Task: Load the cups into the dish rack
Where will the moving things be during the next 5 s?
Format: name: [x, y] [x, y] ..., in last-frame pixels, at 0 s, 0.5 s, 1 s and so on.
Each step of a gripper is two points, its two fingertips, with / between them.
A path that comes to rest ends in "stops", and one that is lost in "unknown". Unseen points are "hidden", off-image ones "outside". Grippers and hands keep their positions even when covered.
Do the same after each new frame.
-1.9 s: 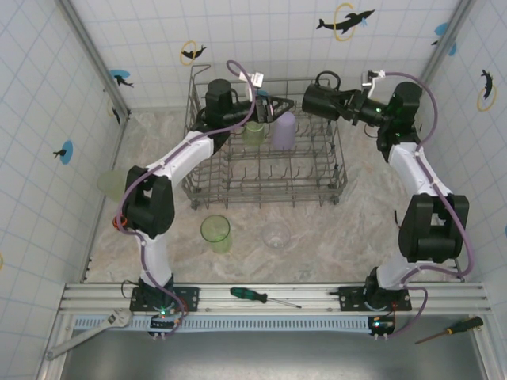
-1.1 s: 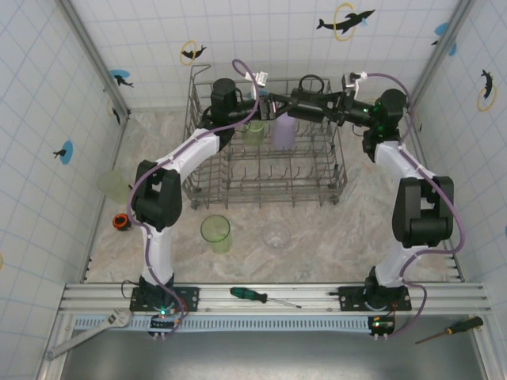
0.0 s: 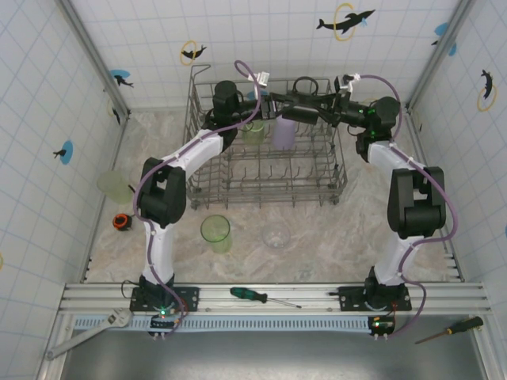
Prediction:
black mug: [301, 105] [301, 104] [308, 106] [311, 105] [308, 94] [310, 95] [315, 114] [314, 121] [312, 123] stops
robot's left gripper: [294, 105]/[299, 103] [295, 104]/[299, 101] [301, 106]/[304, 103] [303, 105]/[305, 103] [298, 95]/[302, 93] [297, 89]/[307, 89] [301, 102]/[319, 108] [302, 108]/[321, 118] [302, 106]/[322, 116] stops
robot's right gripper: [307, 99]/[306, 100] [307, 98]/[307, 99] [310, 94]/[308, 97] [317, 88]/[313, 95] [334, 89]/[331, 98] [350, 98]/[352, 107] [353, 118]/[359, 126] [352, 123]/[359, 130] stops

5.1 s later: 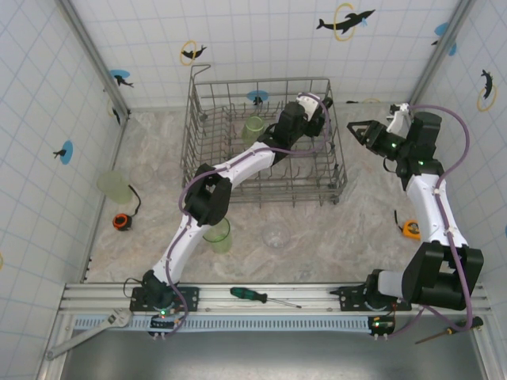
robot's left gripper: [305, 105]/[325, 114] [305, 105]/[325, 115] [304, 106]/[324, 116] [297, 104]/[322, 115] [296, 101]/[322, 110] [289, 74]/[318, 82] [258, 99]/[288, 105] [232, 115]/[264, 116] [210, 150]/[242, 149] [197, 170]/[229, 170] [190, 185]/[222, 185]
robot's right gripper: [348, 125]/[356, 131] [348, 125]/[356, 131] [348, 126]/[355, 131] [332, 130]/[340, 136] [329, 132]/[338, 137] [331, 131]/[344, 138] [332, 144]/[351, 153] [332, 153]/[353, 162] [332, 159]/[354, 167] [325, 170]/[348, 177] [318, 173]/[342, 179]

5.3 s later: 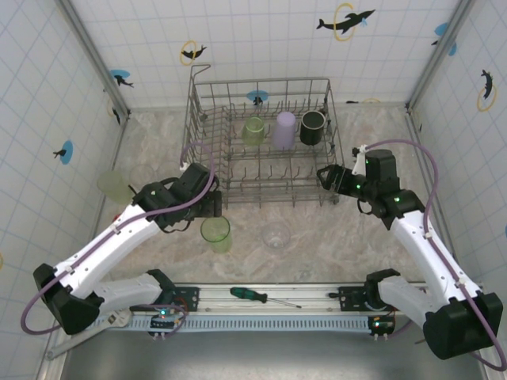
tall transparent green cup: [217, 234] [217, 234] [218, 233] [221, 221] [226, 207] [228, 199] [230, 191] [237, 173] [245, 153] [239, 142] [238, 133]
robot's left gripper: [190, 202]/[218, 202] [195, 217]/[215, 218] [199, 226]/[209, 226] [209, 218]/[210, 219] [212, 202]/[213, 202] [212, 194]/[213, 194] [211, 184]/[212, 184] [218, 170]/[220, 170] [227, 145]/[228, 145] [223, 144]/[225, 144] [224, 134]/[225, 134]
robot's right gripper: [318, 173]/[342, 179] [317, 172]/[341, 178] [316, 172]/[340, 179] [316, 173]/[340, 179] [315, 172]/[339, 179] [315, 172]/[339, 179] [316, 171]/[339, 178] [315, 172]/[338, 178] [313, 170]/[336, 177] [309, 162]/[330, 169] [295, 147]/[311, 157]

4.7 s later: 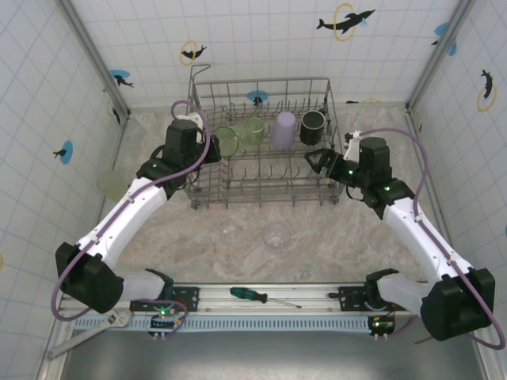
tall transparent green cup: [234, 139] [242, 128] [250, 123] [252, 124] [253, 125] [254, 125] [256, 125] [261, 127] [253, 120] [251, 128] [245, 137]
robot's left gripper: [217, 141]/[218, 141] [223, 131]/[224, 130] [234, 127]/[234, 127] [237, 129]/[238, 129] [238, 132]/[238, 131] [239, 133]/[239, 132] [236, 139]/[243, 133] [228, 138]/[241, 131] [211, 137]/[232, 134] [198, 136]/[222, 133] [192, 138]/[218, 138]
robot's right gripper: [306, 156]/[326, 164] [289, 143]/[303, 154] [278, 125]/[285, 138] [270, 115]/[273, 131] [266, 108]/[266, 123] [268, 106]/[267, 119] [271, 104]/[269, 117] [277, 105]/[279, 117] [266, 95]/[275, 103] [254, 102]/[268, 106] [241, 112]/[258, 112]

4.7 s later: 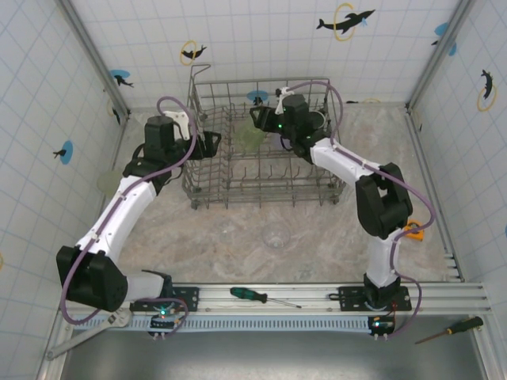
tall transparent green cup: [249, 133] [242, 140] [237, 147] [238, 151] stops
robot's left gripper: [194, 138]/[219, 136] [192, 140]/[217, 139] [196, 139]/[220, 139] [196, 139]/[220, 140] [197, 139]/[221, 140] [198, 139]/[222, 141] [198, 139]/[222, 139] [195, 137]/[218, 134] [178, 130]/[202, 118] [142, 149]/[161, 124] [124, 192]/[127, 161]
robot's right gripper: [251, 110]/[267, 112] [234, 115]/[251, 112] [229, 127]/[246, 122] [224, 133]/[240, 126] [223, 135]/[242, 127] [221, 136]/[245, 127] [223, 123]/[250, 117] [240, 137]/[268, 130] [279, 159]/[306, 156] [297, 160]/[325, 159] [298, 161]/[325, 160]

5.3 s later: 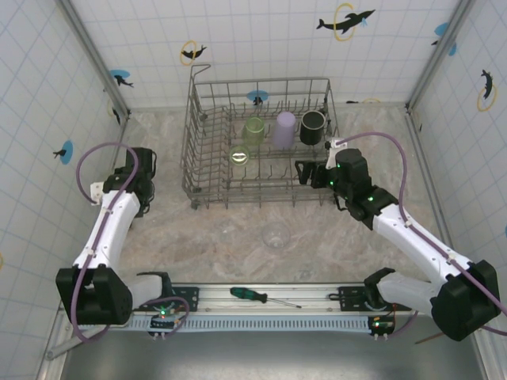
frosted pale green cup: hidden hidden hidden [116, 187] [116, 187] hidden hidden [116, 174] [123, 155] [140, 143] [157, 131]
robot's left gripper: [124, 209]/[122, 179] [113, 223]/[104, 194] [111, 212]/[104, 185] [114, 210]/[110, 185] [112, 204]/[109, 189] [109, 196]/[109, 195] [112, 190]/[112, 189] [115, 184]/[115, 183] [120, 166]/[120, 165] [133, 152]/[133, 151] [151, 142]/[150, 141]
robot's right gripper: [297, 163]/[323, 162] [281, 161]/[308, 159] [271, 159]/[299, 155] [272, 160]/[301, 156] [272, 162]/[301, 158] [274, 161]/[302, 157] [275, 160]/[304, 156] [281, 167]/[309, 164] stops

